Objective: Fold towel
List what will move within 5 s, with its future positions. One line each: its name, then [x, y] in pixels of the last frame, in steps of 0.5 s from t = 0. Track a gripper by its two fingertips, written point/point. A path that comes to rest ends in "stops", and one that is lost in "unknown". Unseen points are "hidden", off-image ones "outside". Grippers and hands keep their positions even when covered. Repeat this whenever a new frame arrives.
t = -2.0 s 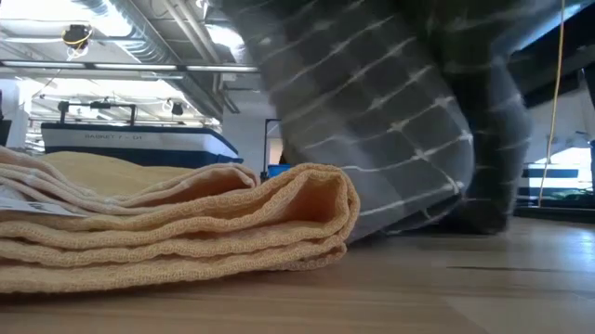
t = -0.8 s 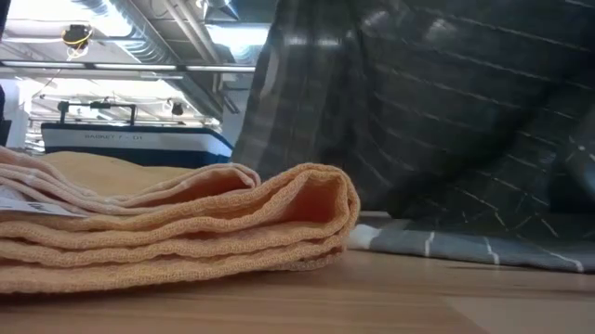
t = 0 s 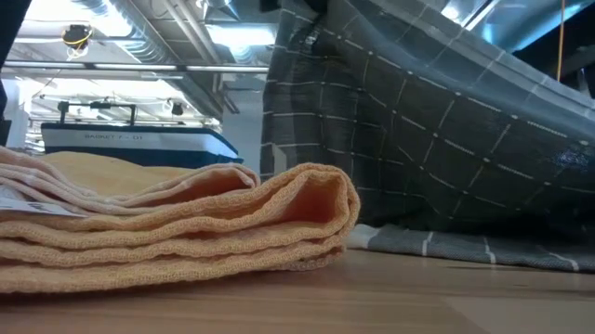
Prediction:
gray checkered towel: [420, 146] [418, 147] [437, 148] [507, 181] [502, 204] [507, 199] [495, 185] [454, 148] [405, 153] [377, 179] [364, 194]
robot's left gripper: [318, 11]/[318, 10] [315, 4]/[315, 4] [313, 16]/[314, 4] [297, 56]/[297, 48] [276, 156]/[272, 157] [251, 203]/[244, 206] [258, 206]/[257, 207] [270, 63]/[270, 63] [208, 6]/[208, 6] [114, 117]/[114, 117] [99, 139]/[98, 139]

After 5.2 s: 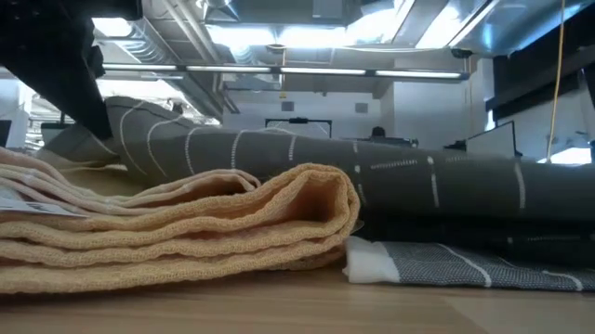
gray checkered towel: [358, 197] [353, 199] [353, 199] [353, 199] [354, 199] [355, 199] [367, 187] [386, 167] [406, 147] [432, 153] [430, 148]
robot's left gripper: [109, 137]/[109, 137] [122, 128]/[122, 128] [124, 128]/[124, 128] [124, 128]/[124, 128] [124, 128]/[124, 128] [126, 127]/[125, 127] [126, 130]/[126, 130] [128, 129]/[128, 128] [159, 3]/[159, 2] outside outside

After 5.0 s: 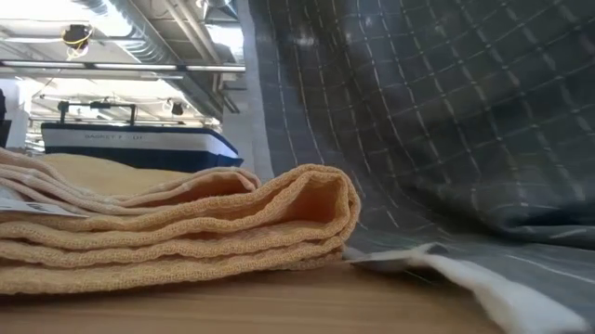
gray checkered towel: [430, 148] [383, 111] [334, 97] [362, 101] [413, 110] [456, 122] [489, 141] [483, 169] [483, 207] [483, 210] [488, 212]
robot's left gripper: outside outside outside outside outside outside outside [266, 8]/[266, 7] [326, 42]/[329, 33] [399, 124]/[411, 120] [403, 186]/[411, 176]

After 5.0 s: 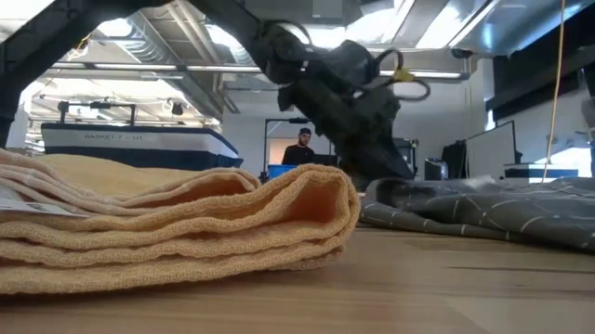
gray checkered towel: [488, 212] [474, 206] [464, 203] [470, 211] [470, 212] [470, 213] [470, 213] [470, 213] stops
robot's left gripper: [403, 186]/[411, 176] [335, 195]/[334, 187] [379, 140]/[386, 130] [409, 179]/[425, 168] [421, 204]/[436, 195] [418, 203]/[432, 199] [428, 215]/[439, 206] [448, 184]/[446, 146] [434, 183]/[448, 175] [431, 216]/[444, 213] [446, 211]/[454, 201]

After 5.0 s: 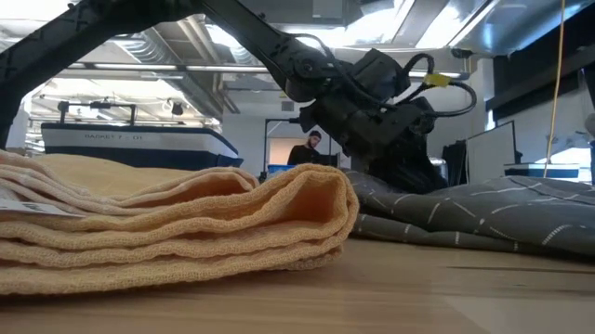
gray checkered towel: [474, 214] [474, 215] [474, 215] [474, 215] [472, 210] [464, 178] [456, 128] [432, 129] [405, 126] [386, 120] [402, 115]
robot's left gripper: [446, 211]/[454, 201] [436, 218]/[444, 217] [446, 211]/[452, 211] [455, 207]/[460, 207] [454, 208]/[455, 208] [420, 75]/[420, 75] outside outside outside outside outside

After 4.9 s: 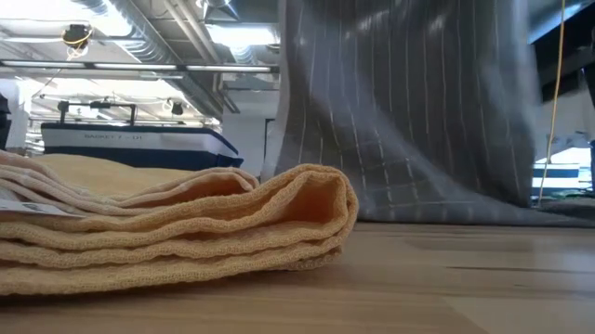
gray checkered towel: [407, 116] [383, 109] [383, 107] [372, 107] [346, 104] [311, 104] [375, 95] [393, 93] [493, 121] [567, 143] [531, 121]

